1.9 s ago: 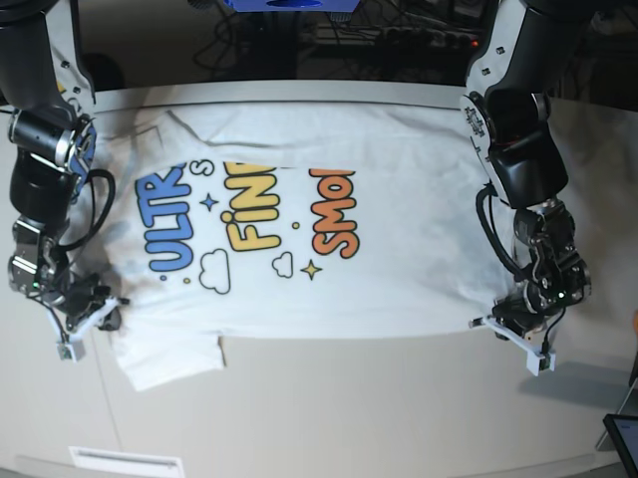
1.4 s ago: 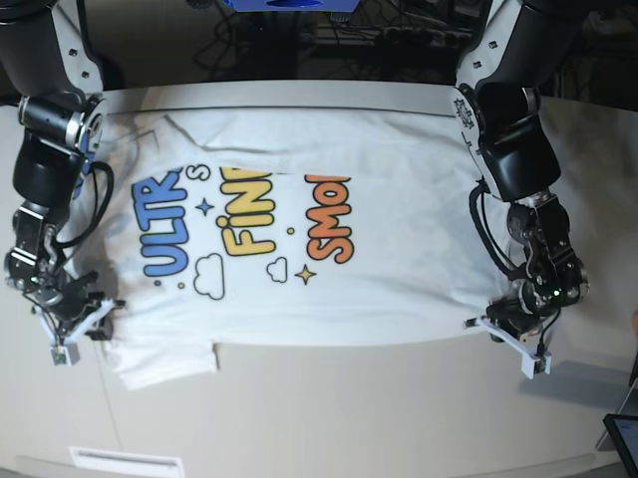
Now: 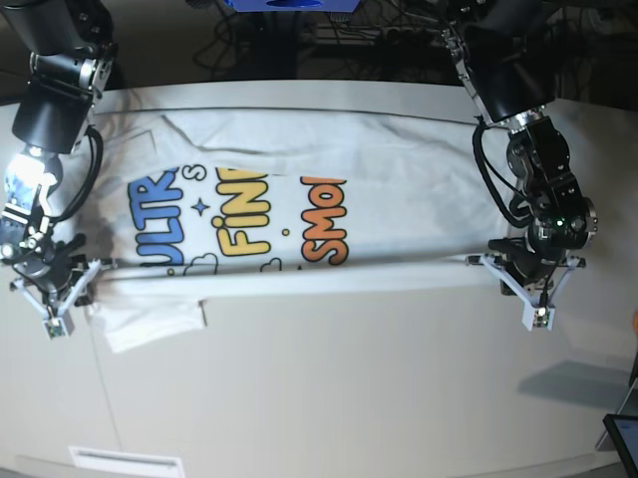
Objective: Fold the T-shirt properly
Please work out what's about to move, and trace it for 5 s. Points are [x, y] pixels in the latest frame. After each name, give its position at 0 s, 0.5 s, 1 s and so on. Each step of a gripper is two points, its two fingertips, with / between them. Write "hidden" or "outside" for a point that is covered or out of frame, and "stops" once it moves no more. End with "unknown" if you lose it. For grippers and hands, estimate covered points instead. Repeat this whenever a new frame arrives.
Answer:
white printed T-shirt: [291, 206] [292, 199] [293, 195] [293, 195] [293, 195] [293, 195] [293, 195] [294, 195] [293, 194] [294, 190] [295, 186]
robot's left gripper: [504, 283]/[502, 283] [486, 254]/[484, 253] [486, 242]/[484, 242] [487, 242]/[485, 241] [486, 242]/[484, 242] [485, 241]/[484, 241] [486, 242]/[484, 242] [488, 247]/[486, 247] [491, 243]/[489, 243] [495, 236]/[493, 235] [492, 224]/[490, 223]
robot's right gripper: [85, 301]/[82, 301] [95, 277]/[91, 278] [98, 266]/[86, 268] [85, 287]/[43, 291] [129, 336]/[92, 340] [145, 329]/[109, 331] [130, 330]/[128, 330] [116, 317]/[114, 317] [103, 302]/[100, 303] [88, 292]/[86, 292] [88, 256]/[86, 256]

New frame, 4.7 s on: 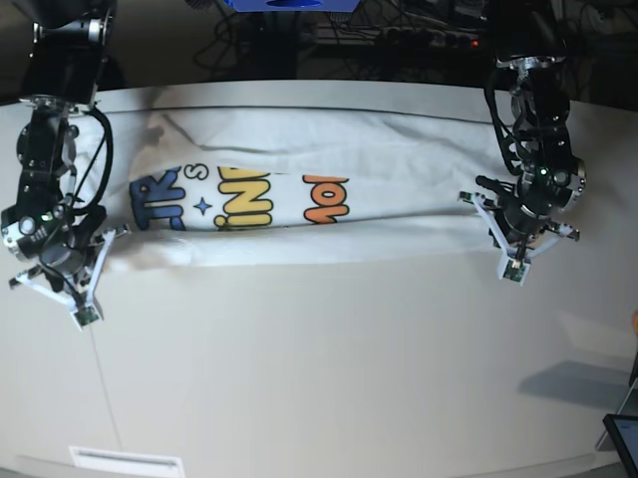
white printed T-shirt: [294, 187] [295, 185] [293, 183] [290, 180] [288, 174] [286, 168] [285, 166] [285, 166] [285, 166] [285, 166] [285, 174]
robot's left gripper: [498, 235]/[496, 234] [494, 225]/[492, 225] [484, 198]/[482, 197] [495, 198]/[494, 197] [502, 188]/[501, 187] [495, 182]/[494, 180] [514, 188]/[489, 167] [543, 207]/[512, 188] [496, 212]/[496, 212] [477, 191]/[477, 191] [459, 185]/[459, 185]
robot's right gripper: [85, 277]/[83, 278] [90, 244]/[87, 245] [92, 218]/[90, 219] [95, 202]/[92, 203] [94, 201]/[91, 202] [79, 190]/[76, 191] [88, 182]/[57, 188] [60, 201]/[29, 203] [87, 209]/[86, 210] [96, 190]/[95, 190] [98, 198]/[97, 198]

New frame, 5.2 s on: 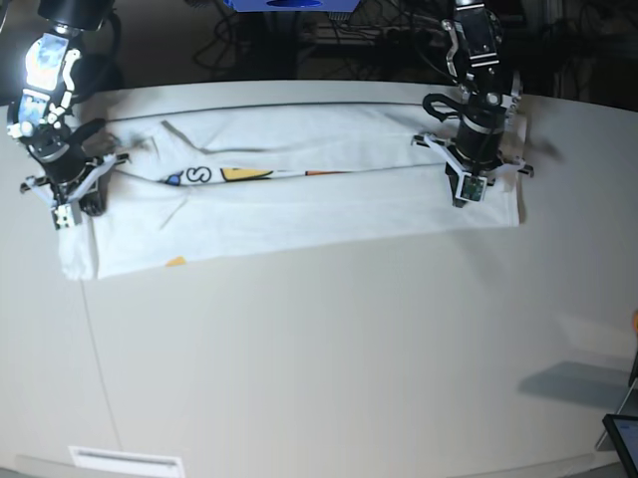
white printed T-shirt: [285, 178] [250, 193] [226, 202] [224, 201] [223, 200] [223, 200] [223, 200] [224, 200] [221, 200] [202, 204] [177, 205]
robot's left gripper: [452, 193]/[451, 192] [398, 214]/[397, 213] [380, 218]/[380, 218] [435, 258]/[435, 258] [518, 198]/[468, 197] [487, 190]/[449, 193] [445, 199]/[417, 203] [426, 193]/[422, 193] [422, 202]/[418, 202] [349, 225]/[344, 223] [258, 233]/[253, 231]
robot's right gripper: [95, 208]/[94, 208] [62, 213]/[62, 213] [36, 225]/[35, 225] stops

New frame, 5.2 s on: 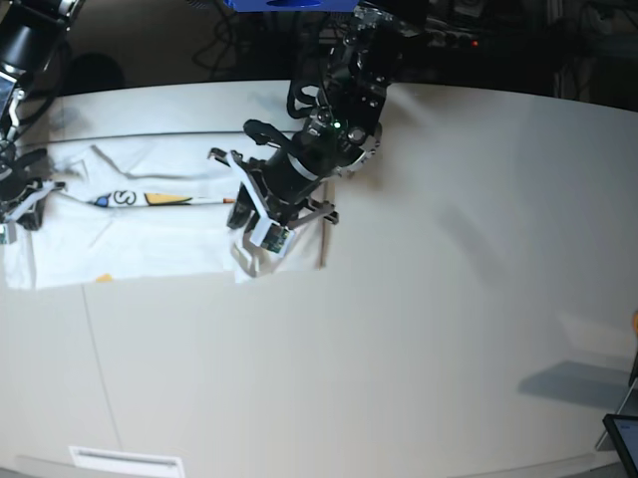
white printed T-shirt: [166, 206] [159, 206] [152, 206] [150, 206] [150, 206] [150, 206] [150, 206] [150, 205] [155, 201] [186, 203] [202, 203]
robot's left gripper: [235, 215]/[230, 213] [220, 228]/[215, 225] [185, 231]/[180, 228] [176, 224]/[172, 221] [177, 225]/[173, 223] [146, 225]/[124, 206] [131, 261]/[125, 256] [230, 220]/[230, 220] [245, 208]/[245, 208] [298, 209]/[298, 209] [311, 212]/[311, 212]
robot's right gripper: [36, 220]/[35, 220] [36, 220]/[35, 220] [36, 220]/[35, 220] [36, 220]/[35, 220] [36, 220]/[35, 220] [36, 220]/[35, 220] [36, 218]/[35, 218] [36, 218]/[35, 218] [39, 215]/[21, 216] [16, 217]/outside [7, 224]/outside

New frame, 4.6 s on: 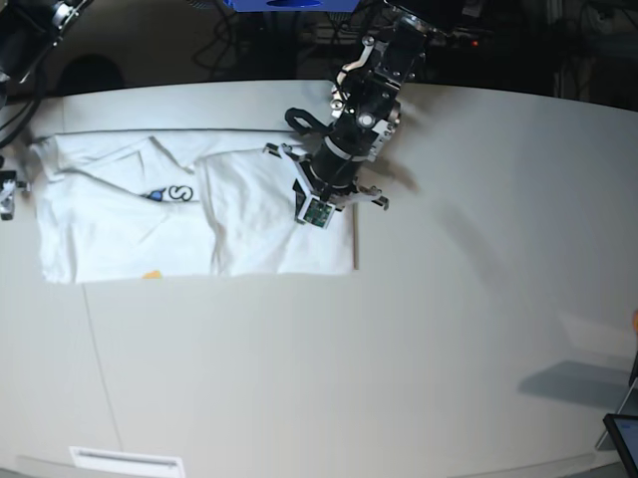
robot's left gripper: [304, 207]/[304, 207] [310, 223]/[310, 222] [407, 218]/[407, 218] [415, 202]/[415, 202] [382, 211]/[381, 211] [371, 220]/[370, 220] [380, 216]/[379, 216] [384, 202]/[383, 202] [368, 202]/[367, 202] [366, 204]/[366, 204] [364, 210]/[364, 210]
robot's right gripper: [10, 214]/outside [9, 232]/outside [21, 228]/outside [37, 219]/[12, 206] [59, 224]/[33, 212] [75, 219]/[48, 210] [83, 223]/[58, 215] [84, 222]/[59, 214] [101, 225]/[76, 218] [105, 219]/[81, 213] [101, 210]/[85, 206]

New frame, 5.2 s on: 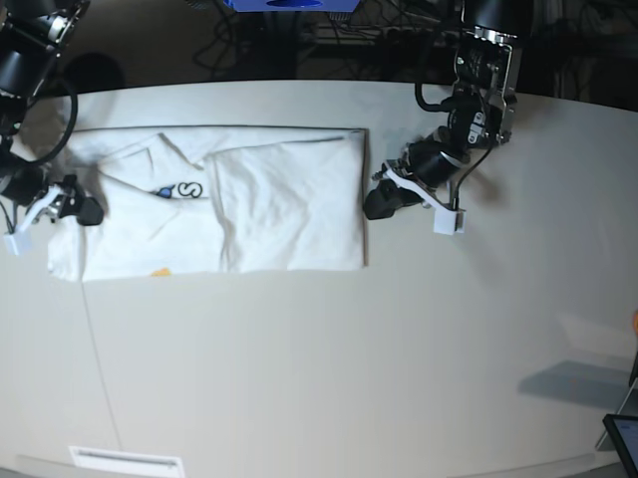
white printed T-shirt: [209, 200] [213, 197] [185, 200] [157, 203] [133, 209] [119, 218] [114, 225] [115, 229] [128, 226] [148, 221] [159, 218]
robot's left gripper: [364, 210]/[364, 210] [342, 207]/[342, 207] [313, 216]/[313, 216] [292, 214]/[292, 214] [258, 215]/[258, 215] [236, 221]/[236, 221] [236, 217]/[235, 217] [229, 219]/[229, 219] [228, 224]/[228, 224] [231, 230]/[231, 230] [250, 239]/[250, 239]
robot's right gripper: [101, 209]/[85, 205] [98, 199]/[96, 199] [65, 192]/[63, 192] [43, 210]/[40, 209] [30, 232]/[27, 231] [33, 252]/[30, 251] [22, 269]/[19, 268] [24, 274]/[21, 273] [55, 272]/[51, 271] [95, 265]/[91, 265] [162, 253]/[134, 260]

